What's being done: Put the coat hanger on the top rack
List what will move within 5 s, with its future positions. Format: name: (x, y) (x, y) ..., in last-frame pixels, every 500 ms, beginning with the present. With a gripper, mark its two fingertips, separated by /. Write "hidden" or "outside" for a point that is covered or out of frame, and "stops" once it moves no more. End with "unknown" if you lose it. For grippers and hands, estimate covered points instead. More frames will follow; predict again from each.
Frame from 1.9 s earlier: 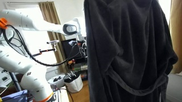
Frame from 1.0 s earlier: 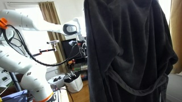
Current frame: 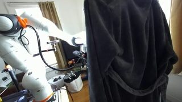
black coat hanger: hidden hidden hidden hidden hidden hidden hidden hidden hidden (91, 81) (85, 78)
gripper: (88, 70)/(83, 68) (87, 73)/(83, 70) (85, 75)/(80, 72) (86, 76)/(81, 72) (92, 81)/(88, 78) (97, 83)/(93, 80) (97, 83)/(96, 82) (96, 81)/(96, 81) (95, 79)/(94, 79) (91, 78)/(91, 78) (84, 76)/(83, 76)

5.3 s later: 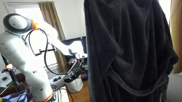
black coat hanger: (84, 76) (83, 72) (83, 72) (79, 68) (78, 61) (82, 54) (87, 47) (88, 41) (87, 34) (86, 28) (85, 22)
gripper: (83, 74)/(83, 73) (84, 70)/(84, 70) (83, 70)/(83, 70) (80, 68)/(79, 67) (76, 61)/(76, 61) (83, 54)/(83, 54) (88, 48)/(88, 48) (87, 44)/(86, 44) (87, 42)/(87, 42) (86, 31)/(85, 31) (84, 21)/(84, 21)

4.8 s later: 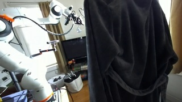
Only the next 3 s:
black coat hanger: (85, 24) (85, 20) (85, 17) (86, 19) (89, 20) (87, 19) (86, 18)
gripper: (84, 24)/(84, 25) (84, 20)/(83, 20) (84, 16)/(84, 16) (85, 19)/(84, 20) (89, 19)/(88, 19) (88, 19)/(86, 20) (81, 14)/(78, 16)

